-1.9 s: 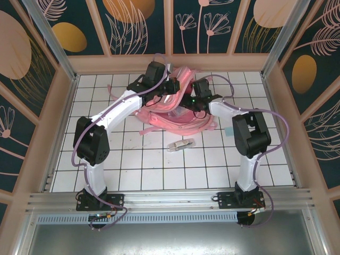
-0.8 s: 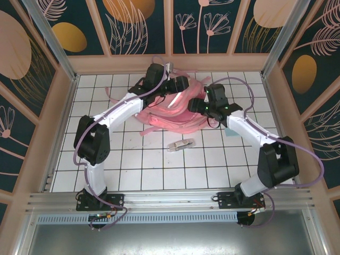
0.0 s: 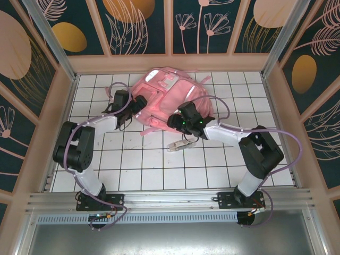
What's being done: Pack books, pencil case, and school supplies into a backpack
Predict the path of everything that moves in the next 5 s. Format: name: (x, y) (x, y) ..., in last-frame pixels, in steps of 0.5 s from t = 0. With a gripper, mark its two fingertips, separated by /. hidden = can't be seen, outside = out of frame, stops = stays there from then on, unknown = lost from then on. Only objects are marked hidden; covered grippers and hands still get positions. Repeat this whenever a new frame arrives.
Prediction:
robot's left gripper: (130, 107)/(142, 98) (141, 103)/(141, 103) (146, 109)/(146, 109) (151, 109)/(151, 108) (150, 108)/(150, 108) (150, 109)/(150, 108) (150, 108)/(150, 108) (153, 105)/(153, 104) (149, 105)/(149, 105) (145, 102)/(146, 102) (125, 92)/(132, 84)
robot's right gripper: (170, 118)/(179, 121) (182, 114)/(191, 118) (187, 103)/(198, 105) (164, 116)/(171, 118) (163, 117)/(167, 119) (167, 118)/(168, 119) (181, 121)/(182, 121) (194, 114)/(195, 113) (187, 123)/(188, 123) (196, 121)/(196, 121) (174, 127)/(175, 127)

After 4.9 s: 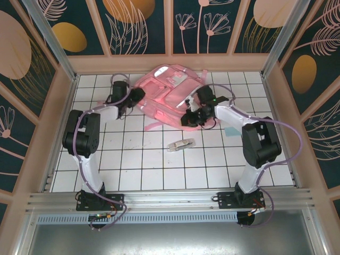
pink backpack: (173, 97) (169, 99) (167, 98) (170, 99) (171, 99) (169, 100) (174, 101) (170, 99) (172, 98) (179, 100) (181, 100)
robot's left gripper: (138, 93)/(141, 89) (125, 110)/(131, 101) (148, 110)/(150, 103) (157, 110)/(157, 110) (159, 111)/(159, 111) (153, 109)/(153, 109) (135, 92)/(141, 85) (124, 110)/(130, 100) (141, 108)/(143, 105) (152, 109)/(153, 108) (151, 108)/(151, 108)
robot's right gripper: (181, 122)/(182, 122) (165, 125)/(165, 125) (159, 122)/(159, 123) (165, 127)/(165, 127) (188, 125)/(188, 125) (200, 114)/(201, 114) (172, 125)/(172, 125) (155, 119)/(155, 119) (149, 117)/(150, 117) (166, 123)/(166, 123) (167, 124)/(168, 124)

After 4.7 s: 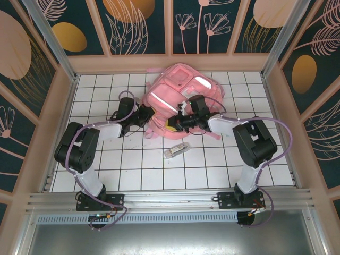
pink backpack: (182, 101) (181, 99) (180, 98) (177, 97) (175, 97) (173, 96) (171, 97) stops
robot's left gripper: (152, 109)/(152, 108) (152, 108)/(152, 108) (153, 105)/(153, 105) (149, 106)/(149, 106) (150, 101)/(150, 100) (128, 93)/(134, 84) (147, 110)/(151, 100) (147, 112)/(150, 102) (144, 111)/(147, 103) (141, 110)/(145, 102) (130, 108)/(136, 98)
robot's right gripper: (166, 123)/(166, 123) (171, 124)/(171, 124) (176, 123)/(177, 123) (186, 125)/(187, 125) (190, 113)/(191, 113) (182, 117)/(183, 117) (169, 118)/(169, 119) (166, 116)/(166, 116) (188, 111)/(189, 112) (194, 108)/(195, 108) (194, 98)/(207, 99)

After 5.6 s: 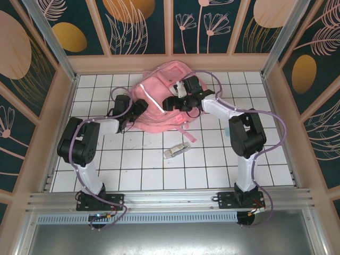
robot's left gripper: (137, 109)/(144, 101) (140, 108)/(145, 101) (143, 108)/(148, 100) (144, 109)/(150, 102) (153, 111)/(161, 109) (156, 113)/(164, 114) (159, 114)/(168, 115) (160, 114)/(166, 115) (165, 116)/(166, 116) (170, 115)/(176, 115) (169, 113)/(169, 113)
robot's right gripper: (164, 104)/(176, 103) (161, 105)/(172, 105) (150, 114)/(160, 116) (162, 112)/(174, 114) (175, 103)/(189, 106) (178, 91)/(192, 96) (177, 91)/(191, 96) (177, 90)/(190, 96) (177, 90)/(189, 96) (175, 88)/(188, 94) (175, 90)/(185, 95)

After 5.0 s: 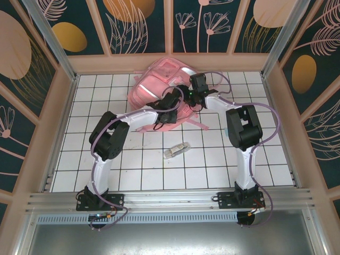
pink backpack: (165, 95) (161, 95) (159, 95) (156, 96) (156, 98) (159, 100) stops
robot's left gripper: (169, 113)/(169, 113) (167, 112)/(167, 112) (160, 115)/(161, 115) (146, 116)/(146, 116) (159, 116)/(160, 116) (166, 115)/(166, 115) (159, 119)/(160, 119) (146, 119)/(146, 119) (158, 112)/(165, 112) (162, 117)/(169, 117) (165, 116)/(165, 116)
robot's right gripper: (175, 90)/(184, 95) (178, 95)/(179, 95) (177, 96)/(177, 96) (177, 95)/(177, 95) (173, 92)/(179, 96) (166, 100)/(172, 104) (170, 103)/(170, 103) (174, 100)/(174, 100) (173, 100)/(173, 100) stops

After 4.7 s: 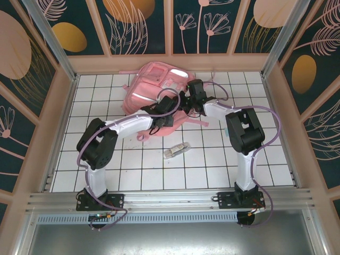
robot's left gripper: (163, 115)/(167, 115) (164, 117)/(164, 117) (150, 115)/(150, 115) (139, 109)/(139, 109) (172, 119)/(173, 119) (179, 112)/(179, 112) (166, 114)/(167, 114) (151, 105)/(152, 105) (138, 103)/(150, 103) (153, 90)/(172, 94) (173, 94)/(185, 102)
robot's right gripper: (172, 99)/(172, 99) (172, 99)/(172, 100) (173, 99)/(173, 100) (179, 97)/(179, 97) (187, 82)/(196, 87) (185, 93)/(192, 99) (182, 100)/(182, 101) (181, 97)/(182, 97) (178, 91)/(184, 94) (196, 85)/(210, 92) (212, 103)/(226, 111)

